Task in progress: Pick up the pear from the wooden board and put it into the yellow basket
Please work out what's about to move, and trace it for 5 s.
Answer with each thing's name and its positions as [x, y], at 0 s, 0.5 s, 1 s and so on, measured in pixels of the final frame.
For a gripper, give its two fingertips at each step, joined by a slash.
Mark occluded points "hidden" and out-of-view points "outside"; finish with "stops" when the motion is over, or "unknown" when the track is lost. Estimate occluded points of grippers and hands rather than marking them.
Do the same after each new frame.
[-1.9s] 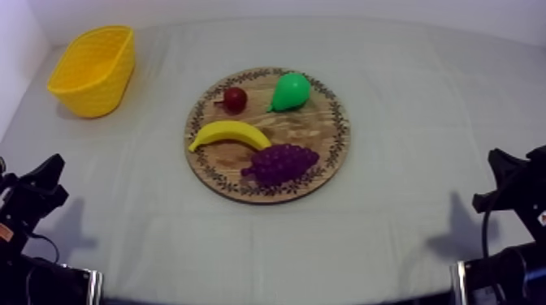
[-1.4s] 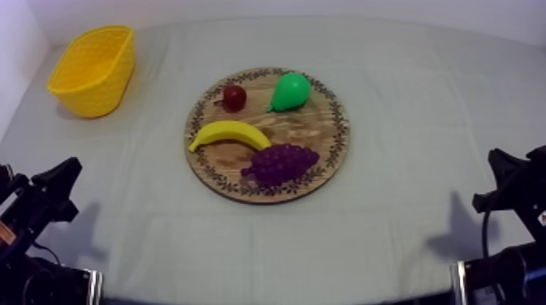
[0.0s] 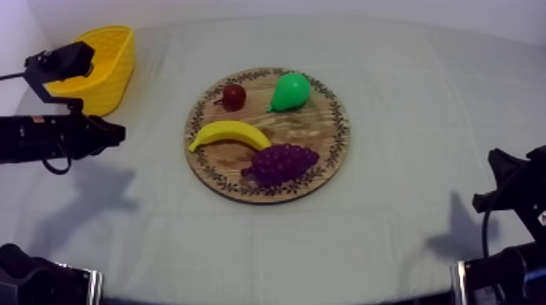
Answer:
robot's left gripper: [123, 137]/[123, 137] [163, 105]/[163, 105] [210, 64]/[210, 64] [251, 36]/[251, 36] [284, 28]/[284, 28] [281, 47]/[281, 47] [271, 46]/[274, 52] [260, 42]/[272, 68] [261, 47]/[278, 79] [270, 64]/[288, 95] [277, 77]/[297, 108]

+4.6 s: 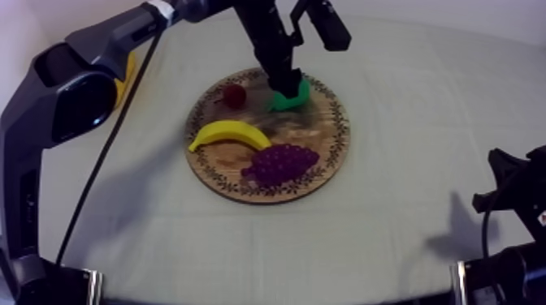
green toy pear: [290, 92] [291, 93] [290, 92] [292, 92] [277, 78] [251, 55] [225, 32] [185, 26] [135, 32] [86, 37] [97, 55]
robot's left gripper: [271, 68]/[290, 99] [279, 79]/[299, 110] [279, 89]/[299, 116] [280, 91]/[298, 115] [278, 80]/[297, 106] [265, 62]/[286, 91] [226, 40]/[248, 66] [154, 22]/[177, 40] [85, 31]/[108, 41] [77, 42]/[100, 48] [81, 63]/[107, 67]

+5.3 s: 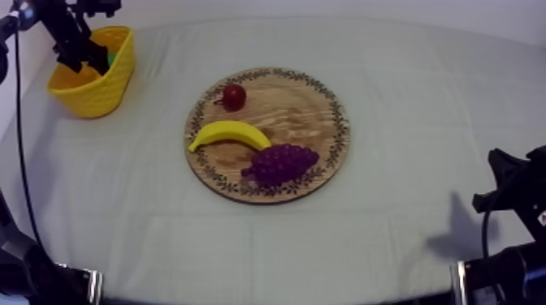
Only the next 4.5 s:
robot's left gripper: [78, 75]/[110, 78] [69, 67]/[104, 69] [60, 49]/[94, 52] [66, 35]/[85, 36] [63, 38]/[71, 39] [65, 55]/[66, 55] [62, 92]/[62, 92] [65, 148]/[65, 148] [67, 170]/[68, 170] [61, 166]/[61, 166]

